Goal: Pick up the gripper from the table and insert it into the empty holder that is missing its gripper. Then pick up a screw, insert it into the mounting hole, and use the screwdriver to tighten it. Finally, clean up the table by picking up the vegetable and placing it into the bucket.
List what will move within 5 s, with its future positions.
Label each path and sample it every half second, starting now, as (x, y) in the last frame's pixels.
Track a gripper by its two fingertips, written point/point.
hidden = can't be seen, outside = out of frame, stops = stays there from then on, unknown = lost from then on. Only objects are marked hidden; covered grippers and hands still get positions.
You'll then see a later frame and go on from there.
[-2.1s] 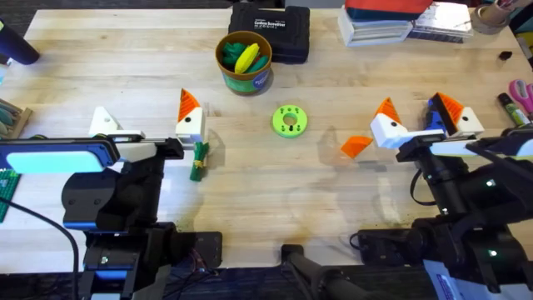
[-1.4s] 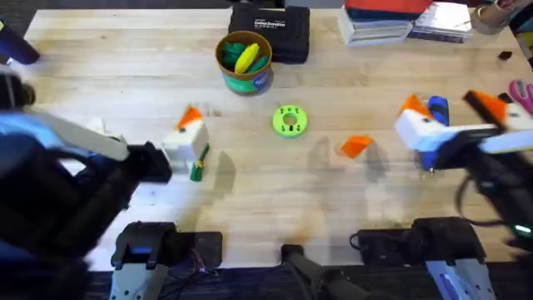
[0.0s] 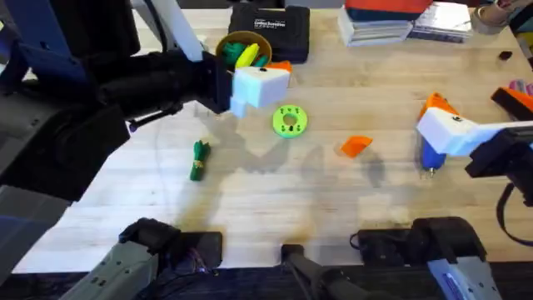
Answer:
orange gripper finger: (356, 146) (356, 146) (356, 146) (356, 146) (356, 146) (356, 146) (356, 146) (356, 146) (356, 146) (349, 126) (339, 101)
robot's left gripper: (246, 51)/(289, 66) (253, 66)/(292, 111) (243, 100)/(280, 142) (246, 116)/(279, 149) stops
robot's right gripper: (435, 96)/(496, 94) (435, 96)/(496, 94) (435, 96)/(496, 94) (435, 97)/(496, 94) (435, 97)/(496, 94) (437, 93)/(497, 91) (377, 120)/(418, 110) (362, 149)/(397, 131) (355, 154)/(372, 140) (363, 144)/(363, 144) (379, 104)/(379, 104)

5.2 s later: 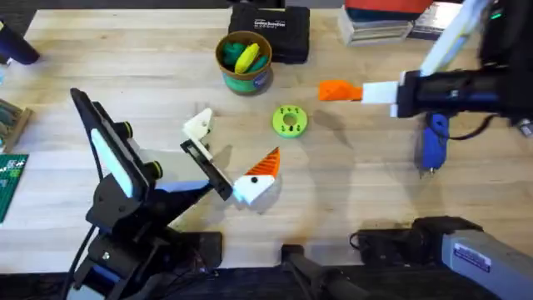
orange gripper finger: (336, 91) (268, 103) (254, 119) (246, 128) (244, 130) (238, 129) (231, 129) (225, 127) (220, 126) (221, 127) (224, 129)
robot's left gripper: (246, 116)/(280, 149) (246, 116)/(280, 149) (247, 117)/(280, 150) (249, 120)/(281, 149) (254, 124)/(285, 156) (256, 125)/(286, 158) (254, 123)/(285, 156) (251, 121)/(282, 152) (249, 120)/(281, 150) (248, 120)/(280, 148) (254, 124)/(284, 155)
robot's right gripper: (353, 94)/(353, 94) (288, 104)/(288, 104) (276, 116)/(276, 116) (268, 131)/(268, 131) (265, 128)/(265, 128) (260, 128)/(260, 128) (248, 117)/(248, 117) (236, 122)/(236, 122) (232, 119)/(232, 119) (230, 118)/(230, 118) (225, 113)/(229, 119)

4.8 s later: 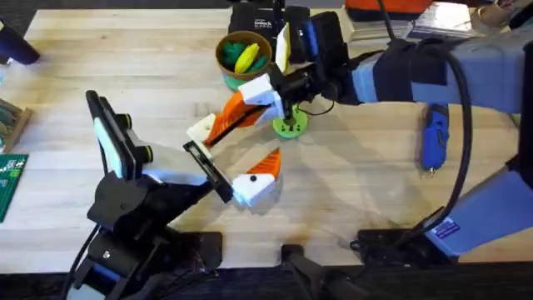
robot's right gripper: (228, 116)/(230, 119) (219, 104)/(233, 124) (230, 105)/(238, 122) (237, 119)/(237, 121) (237, 120)/(237, 120) (227, 115)/(227, 115) (222, 115)/(222, 115) (218, 114)/(219, 115) (215, 114)/(220, 119) (218, 95)/(232, 112) (254, 84)/(279, 97)

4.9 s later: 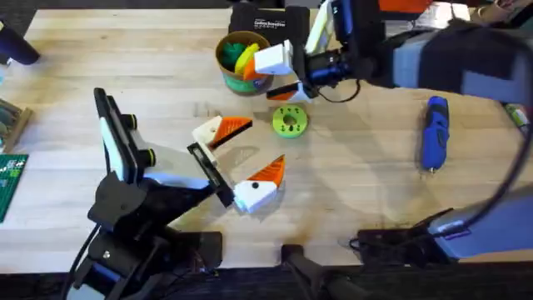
robot's right gripper: (247, 77)/(267, 94) (281, 126)/(314, 117) (283, 129)/(298, 122) (292, 126)/(292, 126) (294, 125)/(294, 125) (286, 90)/(286, 90) (243, 89)/(243, 89) (221, 115)/(221, 115) (214, 113)/(214, 113) (213, 119)/(213, 119) (207, 121)/(207, 121)

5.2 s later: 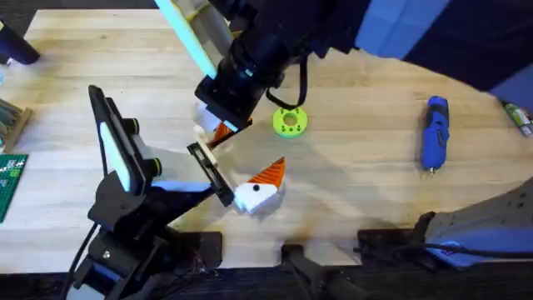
orange gripper finger: (229, 128) (228, 129) (229, 129) (229, 129) (229, 128) (229, 127) (233, 131) (244, 143) stops
small black screw: hidden hidden hidden hidden hidden (212, 127) (215, 132) (226, 147) stops
robot's left gripper: (255, 124)/(285, 159) (255, 124)/(285, 159) (255, 124)/(285, 159) (255, 124)/(285, 159) (255, 124)/(285, 159) (255, 124)/(285, 159) (256, 124)/(284, 158) (269, 140)/(269, 140) stops
robot's right gripper: (207, 121)/(207, 121) (211, 125)/(211, 125) (208, 125)/(208, 125) (209, 126)/(209, 126) (207, 135)/(236, 98) (266, 110)/(299, 82) (317, 173)/(334, 145) (316, 181)/(327, 150) (331, 133)/(360, 122) (407, 106)/(450, 109) (430, 111)/(470, 117)

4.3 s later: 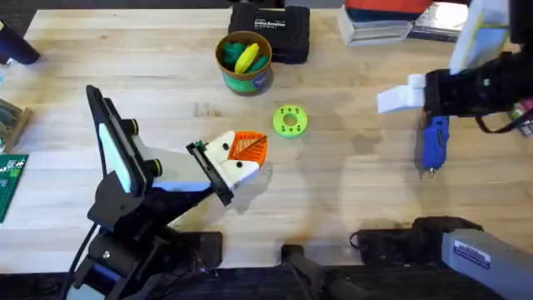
blue electric screwdriver: (435, 134) (435, 134) (435, 134) (435, 134) (435, 134) (431, 137) (467, 106) (425, 77) (364, 49) (276, 41) (215, 56)
robot's right gripper: (382, 109)/(423, 108) (427, 106)/(469, 110) (424, 120)/(462, 126) (423, 117)/(460, 123) (418, 122)/(450, 125) (431, 123)/(431, 123) (467, 92)/(467, 92) (492, 42)/(492, 42) outside outside (184, 2)/(184, 2)

